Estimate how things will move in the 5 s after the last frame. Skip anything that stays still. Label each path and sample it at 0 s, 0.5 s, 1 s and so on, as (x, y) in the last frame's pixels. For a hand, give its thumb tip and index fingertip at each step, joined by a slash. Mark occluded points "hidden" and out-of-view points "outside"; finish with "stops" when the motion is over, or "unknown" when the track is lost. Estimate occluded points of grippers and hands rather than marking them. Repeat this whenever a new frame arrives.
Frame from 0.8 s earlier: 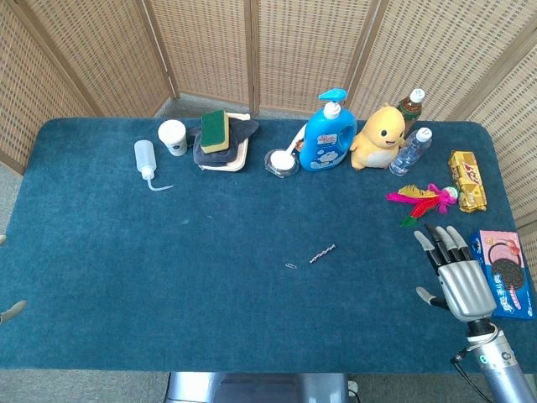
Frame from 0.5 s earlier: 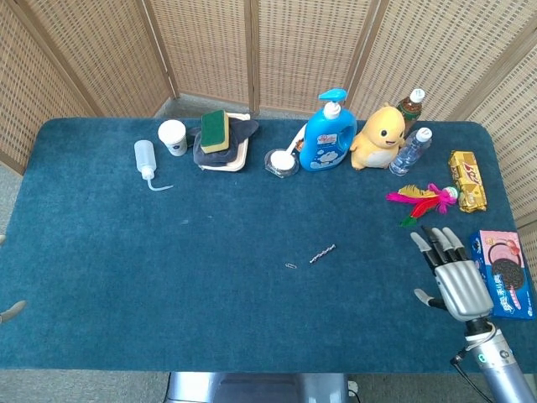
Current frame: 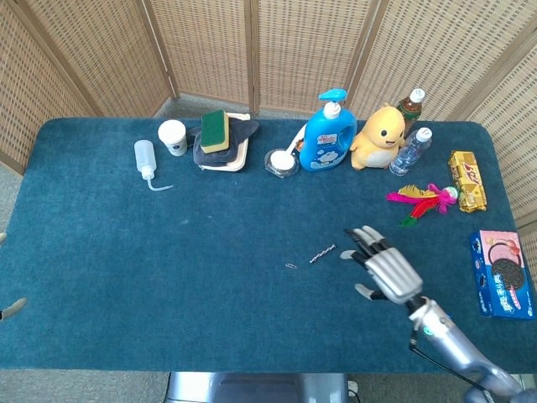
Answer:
right robot hand: (356, 285)/(341, 256) (317, 279)/(305, 260) (310, 270)/(300, 254) (309, 266)/(300, 251) (309, 263)/(300, 250) (309, 259)/(300, 245) (311, 261)/(300, 244) (314, 262)/(300, 243) (316, 259)/(303, 239) (316, 252)/(306, 232) (315, 258)/(302, 239)

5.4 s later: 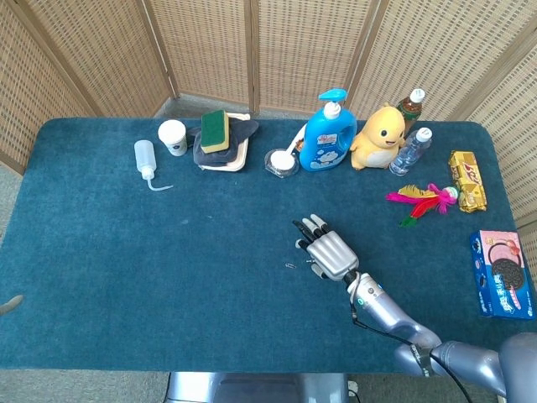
small twisted metal rod: (321, 259) (321, 259) (321, 259) (321, 259) (321, 259) (319, 259) (317, 260) (308, 265) (277, 276) (258, 269) (253, 262)
right robot hand: (313, 266)/(298, 247) (313, 265)/(304, 253) (311, 266)/(304, 255) (310, 265)/(306, 256) (310, 263)/(308, 258) (309, 263)/(308, 260) (307, 264)/(305, 261) (299, 270)/(297, 267) (267, 283)/(265, 278) (248, 273)/(246, 268) (243, 262)/(241, 257)

